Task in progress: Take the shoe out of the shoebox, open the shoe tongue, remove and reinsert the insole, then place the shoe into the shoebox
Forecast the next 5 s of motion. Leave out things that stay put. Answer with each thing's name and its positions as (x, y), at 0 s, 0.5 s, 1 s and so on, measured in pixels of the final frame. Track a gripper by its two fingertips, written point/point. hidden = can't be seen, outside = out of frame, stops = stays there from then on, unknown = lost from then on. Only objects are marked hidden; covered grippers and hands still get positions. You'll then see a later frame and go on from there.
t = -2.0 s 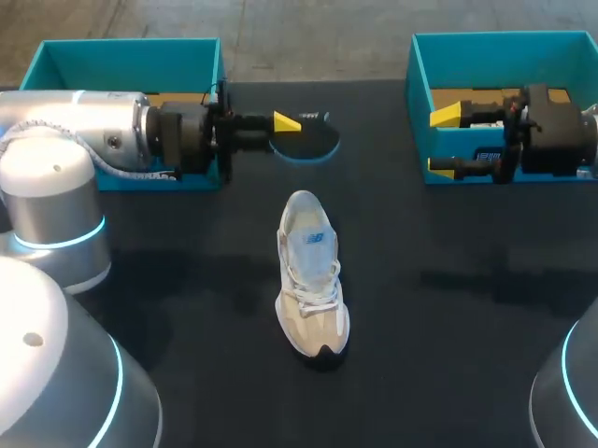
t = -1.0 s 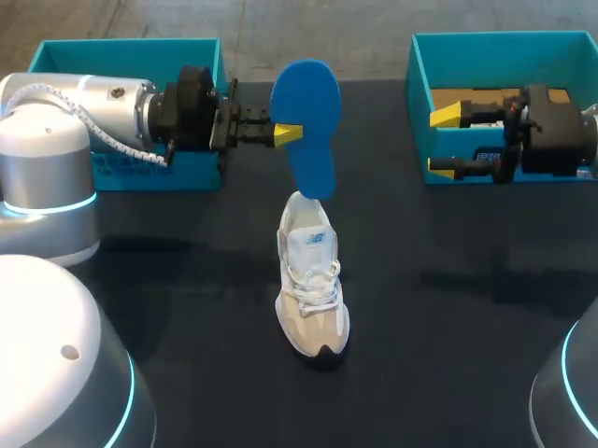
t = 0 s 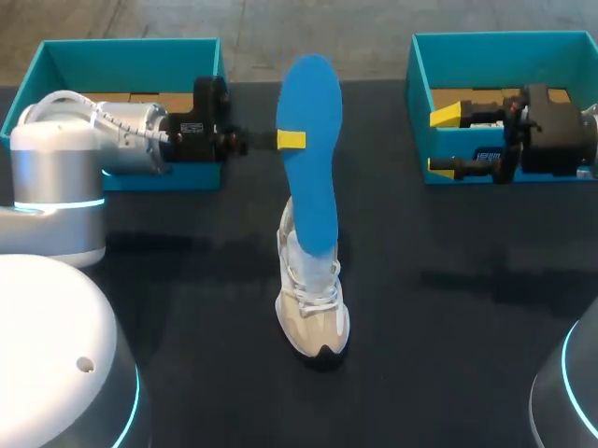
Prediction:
black and blue insole: (311, 152) (316, 161) (319, 162) (319, 165) (321, 166) (321, 170) (318, 172) (314, 174) stops
robot's right gripper: (429, 124)/(428, 163) (429, 124)/(428, 163) (406, 108)/(420, 147) (385, 90)/(413, 129) (361, 78)/(402, 113) (330, 82)/(383, 111) (294, 90)/(356, 108) (280, 100)/(345, 107) (275, 106)/(339, 106) (272, 105)/(337, 106) (302, 96)/(368, 104)

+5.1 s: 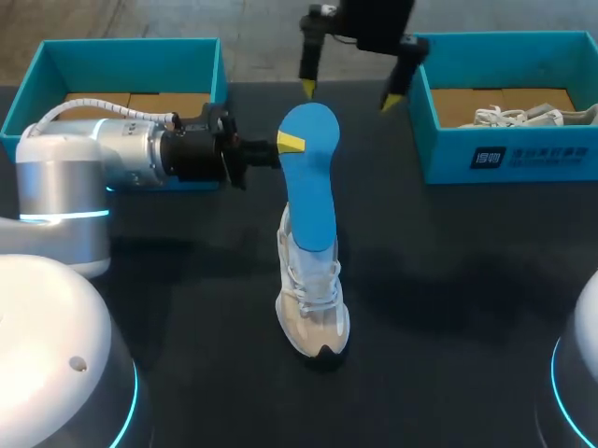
black and blue insole: (310, 174) (305, 167) (298, 164) (296, 150) (297, 134) (297, 117) (295, 103) (295, 103) (297, 98) (300, 100) (302, 107)
robot's left gripper: (304, 149)/(303, 146) (298, 142)/(298, 139) (292, 139)/(292, 136) (288, 127)/(287, 125) (291, 121)/(291, 120) (291, 116)/(291, 116) (289, 110)/(289, 112) (289, 112)/(289, 114) (290, 105)/(290, 108) stops
robot's right gripper: (312, 96)/(377, 106) (352, 106)/(410, 121) (372, 116)/(417, 142) (382, 125)/(405, 159) (393, 127)/(396, 166) (395, 131)/(394, 170) stops

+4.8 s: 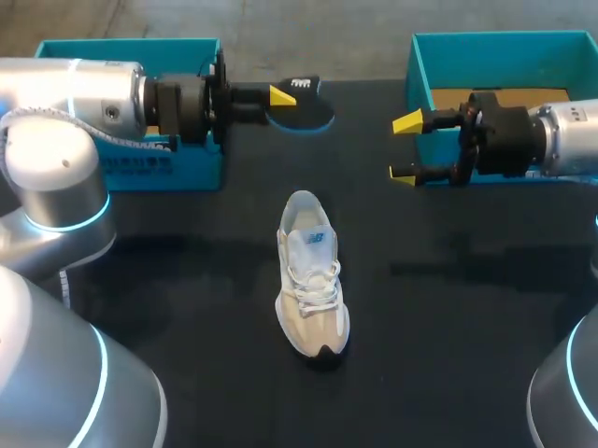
black and blue insole: (301, 105) (304, 110) (310, 115) (320, 117) (335, 119) (338, 121) (337, 120) (336, 131) (338, 129) (333, 124) (322, 117)
robot's left gripper: (294, 105)/(294, 108) (298, 111)/(297, 113) (303, 119)/(303, 120) (314, 119)/(314, 121) (329, 123)/(329, 125) (332, 124)/(332, 126) (332, 125)/(332, 127) (330, 117)/(326, 137) (298, 116)/(296, 141) (275, 132)/(269, 153) (262, 151)/(250, 171)
robot's right gripper: (393, 131)/(390, 171) (389, 129)/(387, 169) (382, 127)/(380, 166) (364, 125)/(363, 165) (350, 128)/(349, 156) (341, 136)/(341, 152) (337, 142)/(337, 147) (337, 143)/(337, 144) (339, 144)/(339, 146) (339, 146)/(339, 147) (332, 144)/(331, 144)

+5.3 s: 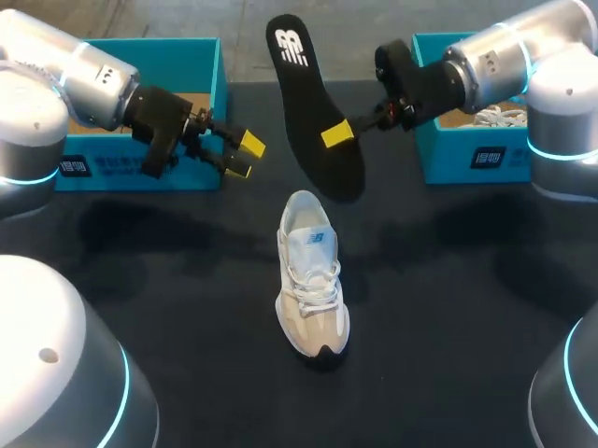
black and blue insole: (316, 113) (311, 111) (308, 109) (302, 109) (298, 114) (294, 127) (294, 134) (294, 134) (294, 136) (291, 144) (288, 150)
robot's left gripper: (261, 153)/(248, 172) (261, 153)/(248, 172) (262, 148)/(247, 180) (257, 152)/(232, 194) (247, 155)/(217, 197) (241, 172)/(212, 214) (241, 174)/(213, 216) (242, 174)/(213, 216) (240, 172)/(212, 214) (231, 180)/(205, 222) (233, 178)/(210, 221)
robot's right gripper: (324, 143)/(323, 143) (322, 141)/(321, 141) (317, 143)/(317, 143) (311, 142)/(310, 142) (306, 145)/(306, 144) (300, 163)/(299, 163) (299, 167)/(299, 166) (300, 166)/(299, 166) (300, 167)/(299, 166) (300, 177)/(300, 177) (292, 183)/(292, 183)

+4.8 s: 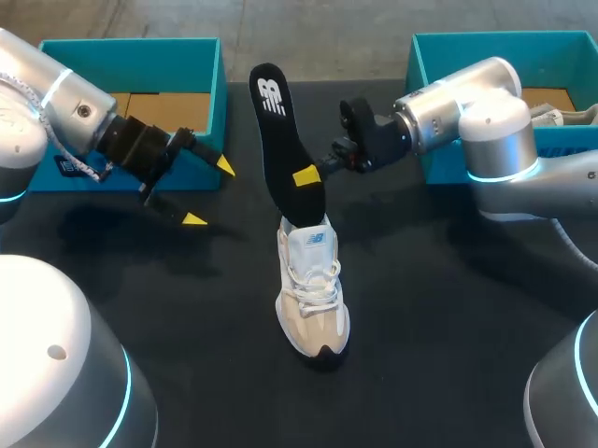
black and blue insole: (288, 149) (288, 151) (289, 156) (292, 165) (296, 174) (300, 180) (299, 188) (297, 197) (298, 205) stops
robot's left gripper: (231, 178)/(206, 221) (242, 179)/(219, 222) (253, 182)/(230, 225) (253, 183)/(230, 226) (256, 187)/(231, 229) (261, 185)/(234, 227) (260, 185)/(234, 227) (255, 186)/(230, 227) (252, 184)/(227, 225) stops
robot's right gripper: (294, 181)/(294, 181) (292, 185)/(291, 185) (294, 186)/(294, 186) (295, 194)/(295, 194) (300, 203)/(299, 202) (305, 208)/(305, 207) (304, 214)/(304, 214) (302, 223)/(302, 222) (303, 234)/(303, 233) (304, 238)/(304, 238) (304, 232)/(303, 230)

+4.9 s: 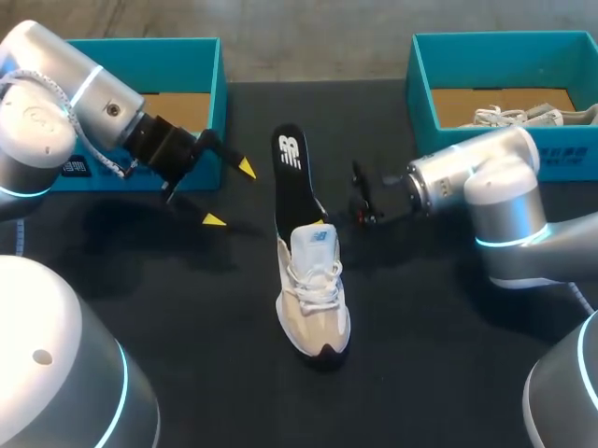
black and blue insole: (299, 207) (298, 206) (298, 208) (299, 215) (296, 223) (296, 223) (299, 223) (300, 226) stops
robot's left gripper: (251, 181)/(225, 222) (252, 181)/(226, 223) (252, 184)/(225, 225) (258, 175)/(228, 216) (268, 168)/(235, 206) (278, 160)/(244, 197) (278, 162)/(244, 198) (277, 165)/(244, 203) (275, 166)/(242, 204) (273, 167)/(240, 204) (269, 168)/(237, 205)
robot's right gripper: (304, 235)/(303, 233) (301, 221)/(300, 219) (294, 222)/(293, 221) (295, 231)/(295, 231) (293, 242)/(293, 242) (289, 238)/(289, 237) (290, 228)/(290, 226) (297, 226)/(297, 226) (297, 235)/(297, 235) (298, 237)/(298, 237) (294, 226)/(294, 226)

